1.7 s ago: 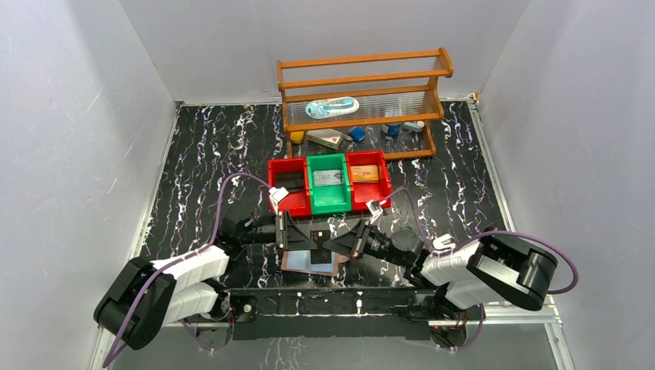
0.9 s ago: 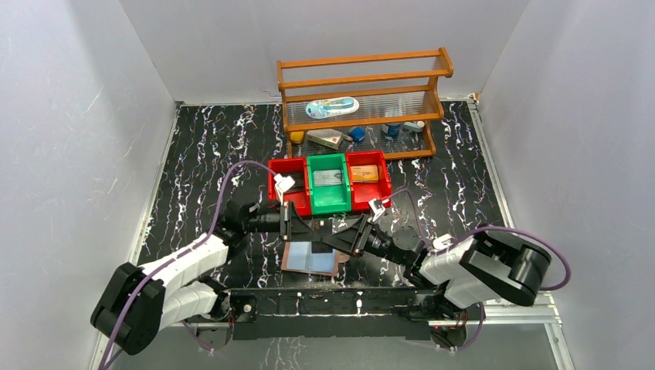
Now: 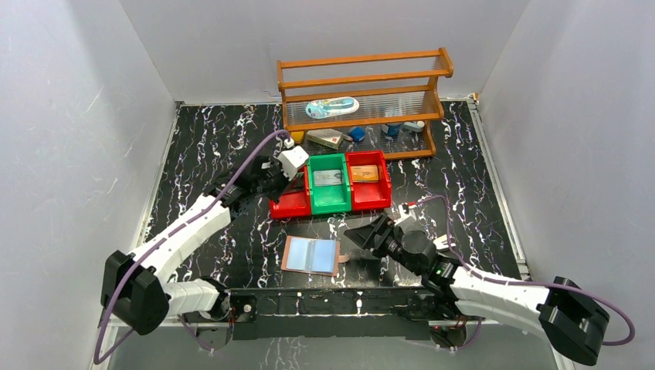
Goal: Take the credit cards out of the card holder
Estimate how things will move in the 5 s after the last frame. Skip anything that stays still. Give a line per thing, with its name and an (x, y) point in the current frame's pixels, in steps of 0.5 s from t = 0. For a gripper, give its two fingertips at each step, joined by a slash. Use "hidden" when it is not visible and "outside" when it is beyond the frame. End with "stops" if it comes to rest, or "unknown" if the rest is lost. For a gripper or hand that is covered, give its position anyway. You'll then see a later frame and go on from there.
robot's left gripper: (290, 185)/(290, 185) (282, 176)/(282, 176) (284, 173)/(284, 173) (284, 176)/(284, 176) (280, 174)/(284, 182) (273, 164)/(290, 178) (270, 205)/(293, 211) (276, 227)/(297, 228) (280, 235)/(300, 234) (288, 253)/(300, 251) (291, 254)/(301, 253)
robot's right gripper: (346, 231)/(357, 237) (342, 232)/(354, 239) (344, 230)/(355, 237) (345, 228)/(355, 236) (346, 230)/(357, 238) (344, 234)/(356, 242) (325, 232)/(339, 239) (322, 247)/(338, 252) (323, 251)/(335, 255) (323, 253)/(328, 255) (316, 251)/(316, 251)

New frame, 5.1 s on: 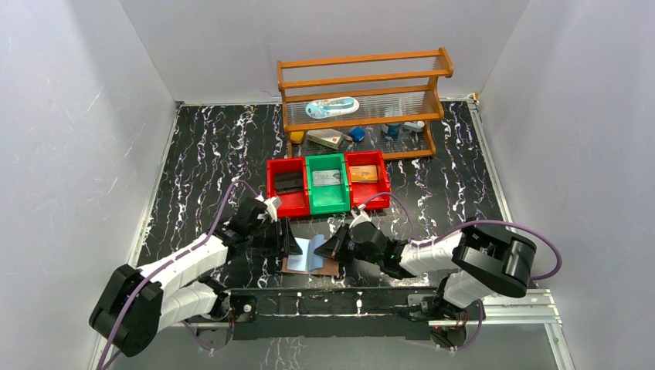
robot's left gripper: (291, 254)/(301, 253) (289, 254)/(303, 252) (299, 257)/(305, 256) (306, 255)/(306, 255) (307, 253)/(309, 253) (308, 255)/(312, 254) (306, 253)/(306, 253) (312, 254)/(321, 255) (312, 255)/(321, 256) (300, 249)/(312, 250) (302, 247)/(314, 248)
robot's right gripper: (316, 251)/(316, 251) (319, 253)/(320, 253) (323, 255)/(324, 255) (323, 254)/(324, 255) (318, 255)/(321, 256) (317, 255)/(319, 256) (316, 254)/(319, 256) (315, 252)/(321, 255) (326, 240)/(334, 244) (316, 250)/(324, 253) (313, 252)/(320, 255)

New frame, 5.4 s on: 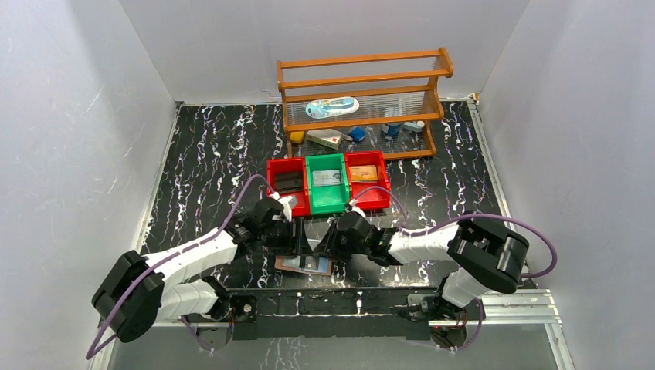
black credit card: (304, 254) (306, 254) (308, 254) (310, 253) (308, 253) (308, 252) (307, 251) (304, 247) (300, 240) (296, 233) (293, 226)
robot's left gripper: (300, 254)/(312, 254) (305, 257)/(311, 257) (305, 257)/(306, 257) (305, 257)/(305, 257) (305, 255)/(305, 255) (307, 255)/(308, 255) (307, 255)/(308, 254) (306, 253)/(306, 253) (297, 237)/(297, 237) (293, 233)/(293, 233) (291, 225)/(291, 225)
robot's right gripper: (315, 251)/(322, 254) (315, 252)/(321, 254) (315, 252)/(321, 254) (316, 252)/(322, 254) (308, 248)/(314, 250) (312, 252)/(318, 254) (312, 252)/(318, 254) (312, 252)/(318, 254) (312, 252)/(318, 254) (320, 241)/(331, 244) (330, 242)/(342, 247)

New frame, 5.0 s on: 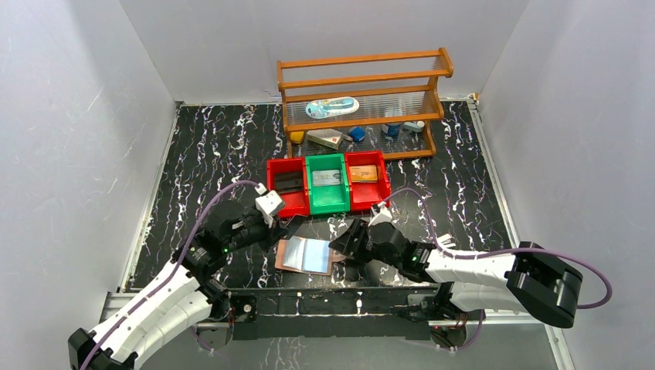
black credit card: (293, 226) hidden hidden hidden hidden hidden (289, 184) stops
robot's left gripper: (292, 229)/(292, 229) (286, 205)/(286, 205) (283, 181)/(283, 181) (283, 178)/(283, 178) (285, 179)/(285, 179) (284, 173)/(286, 182) (274, 148)/(288, 171) (262, 177)/(287, 190) (258, 208)/(284, 210) (254, 213)/(280, 214) (252, 214)/(277, 214)
robot's right gripper: (330, 244)/(343, 249) (332, 242)/(344, 248) (338, 237)/(350, 244) (339, 236)/(351, 244) (340, 237)/(352, 245) (341, 237)/(353, 245) (340, 240)/(353, 248) (315, 235)/(331, 240) (306, 247)/(332, 249) (305, 251)/(329, 250) (305, 250)/(320, 249)

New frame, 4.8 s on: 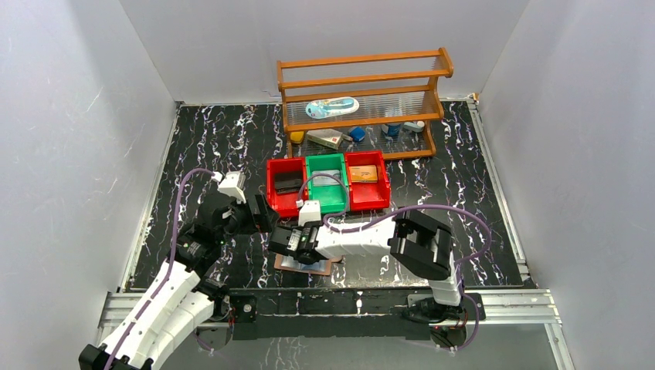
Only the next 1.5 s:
robot's left gripper: (253, 214)/(278, 214) (252, 214)/(277, 214) (243, 212)/(269, 209) (222, 198)/(252, 190)
robot's right gripper: (305, 250)/(321, 249) (310, 252)/(329, 249) (310, 226)/(337, 222) (347, 177)/(378, 178)

